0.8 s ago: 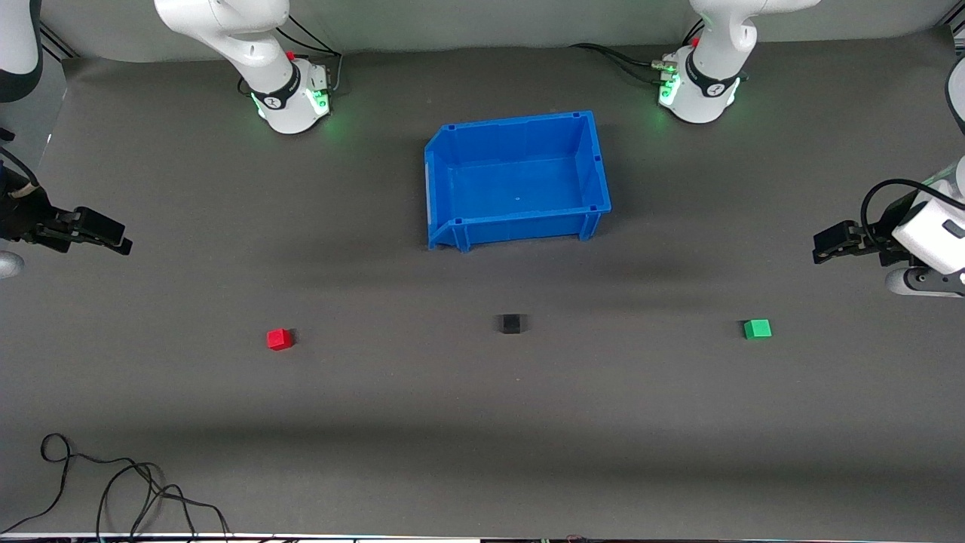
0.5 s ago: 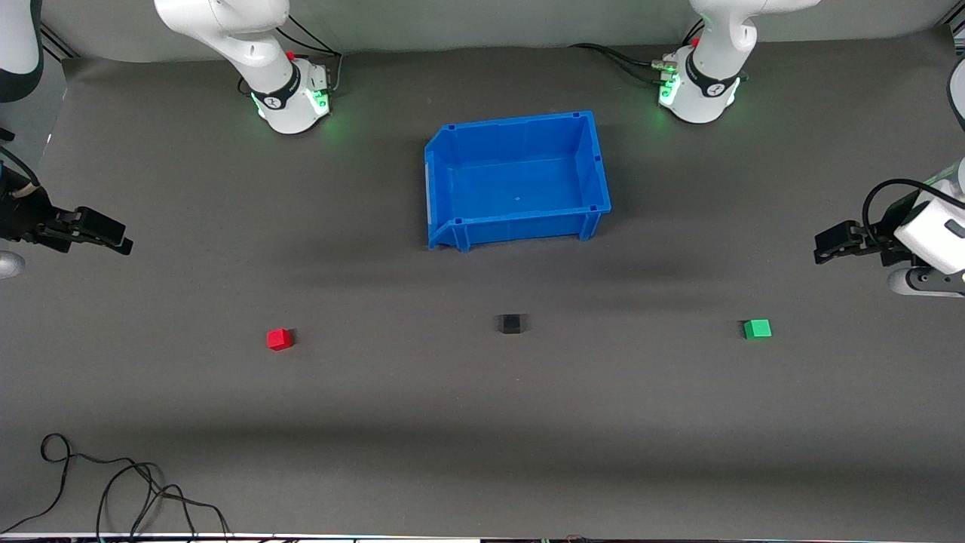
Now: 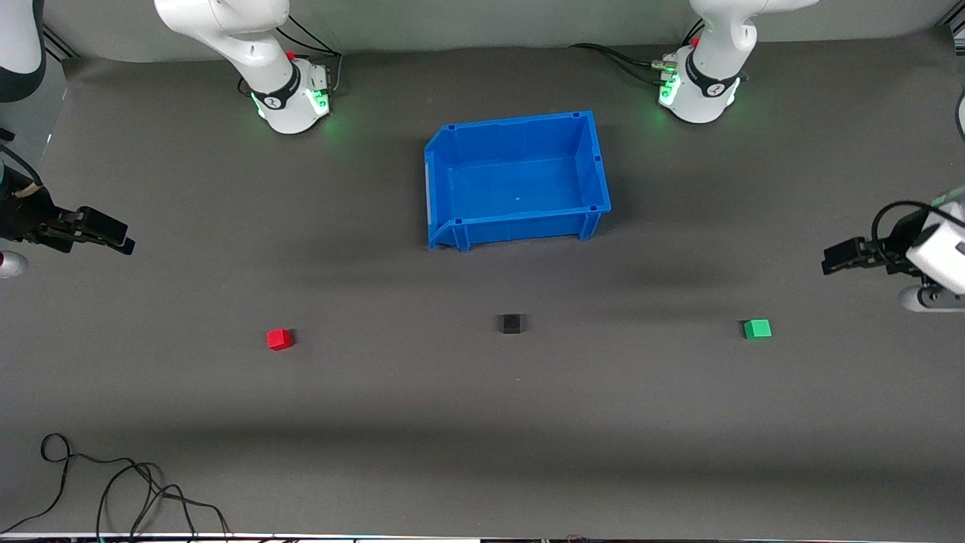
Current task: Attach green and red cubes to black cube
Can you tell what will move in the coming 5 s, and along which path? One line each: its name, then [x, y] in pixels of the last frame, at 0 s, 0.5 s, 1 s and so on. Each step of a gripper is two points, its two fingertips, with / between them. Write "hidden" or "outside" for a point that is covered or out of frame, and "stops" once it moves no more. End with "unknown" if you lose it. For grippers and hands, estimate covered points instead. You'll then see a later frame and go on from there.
red cube: [279, 339] [279, 339] [279, 339] [279, 339] [279, 339] [279, 339] [279, 339] [279, 341] [282, 350] [345, 358] [401, 348]
green cube: [757, 329] [757, 329] [757, 329] [757, 329] [757, 329] [755, 331] [742, 341] [706, 344] [647, 343] [584, 340] [561, 333]
robot's left gripper: [826, 271]/[884, 270] [798, 312]/[846, 304] [760, 325]/[801, 320] [739, 331]/[770, 328] [742, 334]/[769, 333] [747, 336]/[763, 336] [742, 350]/[757, 344] [705, 355]/[715, 342] [649, 354]/[653, 338] [586, 349]/[585, 332] [554, 335]/[552, 319]
robot's right gripper: [74, 247]/[129, 249] [87, 242]/[122, 271] [119, 244]/[122, 294] [173, 278]/[172, 327] [237, 309]/[242, 351] [264, 319]/[272, 357] [270, 322]/[277, 358] [278, 333]/[281, 349] [278, 343]/[281, 360] [346, 350]/[348, 368] [439, 342]/[439, 360]

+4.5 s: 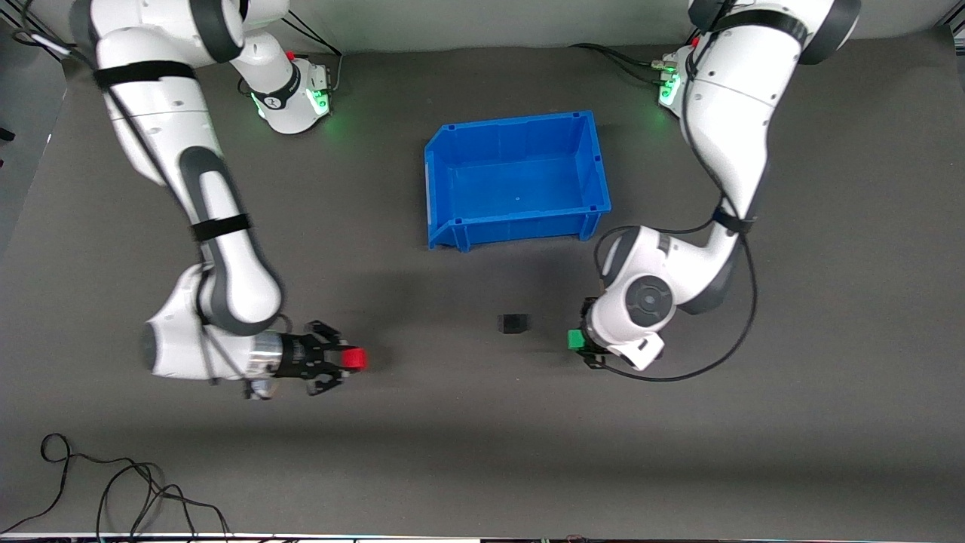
red cube: [353, 359] [406, 347] [459, 336] [493, 327] stops
green cube: [577, 339] [559, 332] [540, 325] [529, 322] stops
robot's left gripper: [581, 348]/[580, 332] [552, 333]/[550, 318] [538, 329]/[536, 314] [536, 330]/[534, 315] [536, 333]/[534, 317] [539, 342]/[537, 318] [576, 353]/[585, 310] [687, 340]/[718, 305] [810, 303]/[862, 293] [831, 283]/[891, 281] [844, 272]/[907, 270]
robot's right gripper: [355, 351]/[356, 369] [446, 341]/[445, 359] [478, 331]/[477, 349] [490, 323]/[490, 340] [496, 319]/[496, 337] [492, 319]/[492, 360] [421, 336]/[424, 381] [295, 319]/[320, 358] [167, 291]/[209, 319] [79, 270]/[131, 282] [58, 265]/[116, 267]

